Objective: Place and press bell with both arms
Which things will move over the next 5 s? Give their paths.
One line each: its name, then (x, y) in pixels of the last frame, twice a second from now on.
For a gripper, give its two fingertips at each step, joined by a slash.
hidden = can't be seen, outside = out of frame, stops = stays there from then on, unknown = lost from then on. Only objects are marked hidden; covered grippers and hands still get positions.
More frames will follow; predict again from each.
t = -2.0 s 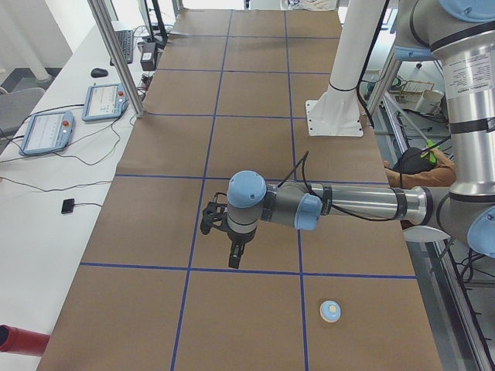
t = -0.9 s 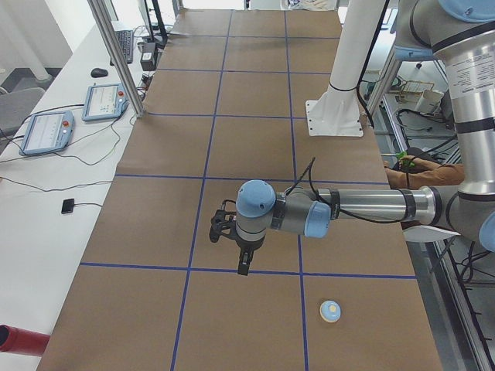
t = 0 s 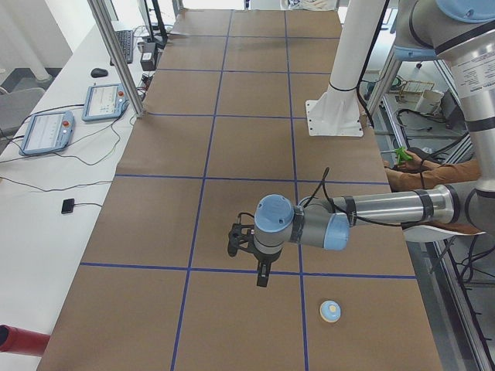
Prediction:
small blue and white bell: (330, 311) (330, 311) (330, 311) (330, 311) (331, 313) (333, 316) (333, 317) (332, 317) (329, 312) (301, 250) (273, 186)
robot's left gripper: (263, 282)/(267, 254) (292, 300)/(292, 271) (310, 315)/(307, 287) (317, 318)/(318, 290) (328, 332)/(330, 304) (328, 326)/(330, 299) (331, 327)/(332, 300) (333, 330)/(334, 302) (330, 321)/(330, 302) (302, 266)/(304, 249) (259, 191)/(260, 178)

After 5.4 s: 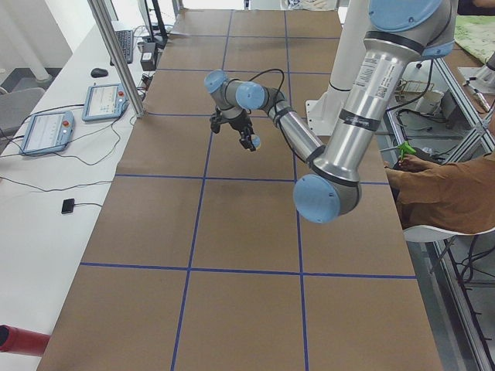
small blue and white bell: (254, 141) (250, 126) (246, 110) (246, 110) (246, 111) (247, 113) (247, 114) (247, 115) (247, 115) hidden hidden
robot's left gripper: (254, 150)/(254, 138) (250, 116)/(249, 108) (247, 113)/(246, 106) (248, 117)/(247, 110) (248, 118)/(247, 111) (248, 119)/(248, 111) (249, 120)/(248, 112) (248, 119)/(247, 110) (244, 113)/(243, 103) (249, 131)/(248, 118) (253, 157)/(254, 143)
robot's right gripper: (247, 8)/(246, 3) (248, 9)/(247, 3) (249, 9)/(248, 3) (249, 9)/(248, 3) (249, 9)/(248, 3) (249, 9)/(248, 3) (249, 9)/(248, 4) (249, 9)/(248, 4) (248, 12)/(246, 7) (247, 26)/(244, 22) (245, 49)/(245, 45)

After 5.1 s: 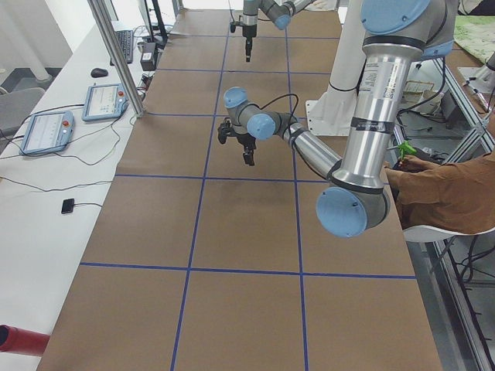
robot's left gripper: (252, 161)/(254, 147) (248, 187)/(252, 170) (246, 194)/(250, 176) (245, 194)/(250, 176) (245, 193)/(250, 175) (245, 192)/(250, 174) (245, 192)/(250, 174) (244, 194)/(249, 176) (242, 216)/(250, 196) (238, 243)/(247, 220) (237, 253)/(244, 228)
robot's right gripper: (246, 56)/(247, 51) (253, 90)/(254, 88) (251, 104)/(251, 104) (249, 107)/(249, 107) (248, 108)/(248, 108) (246, 111)/(246, 111) (243, 100)/(243, 100) (242, 66)/(242, 66) (243, 32)/(243, 32) (249, 12)/(249, 10) (254, 9)/(252, 3)

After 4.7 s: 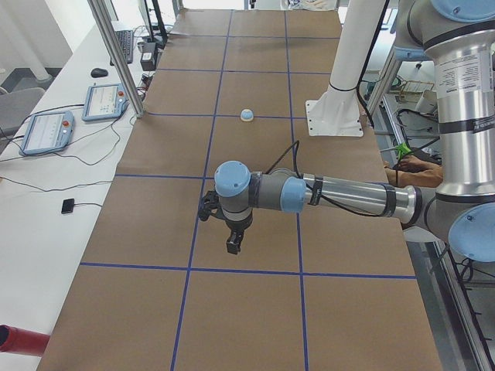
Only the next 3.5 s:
robot's left gripper: (237, 248)/(247, 224) (236, 253)/(242, 227) (233, 251)/(238, 225) stops

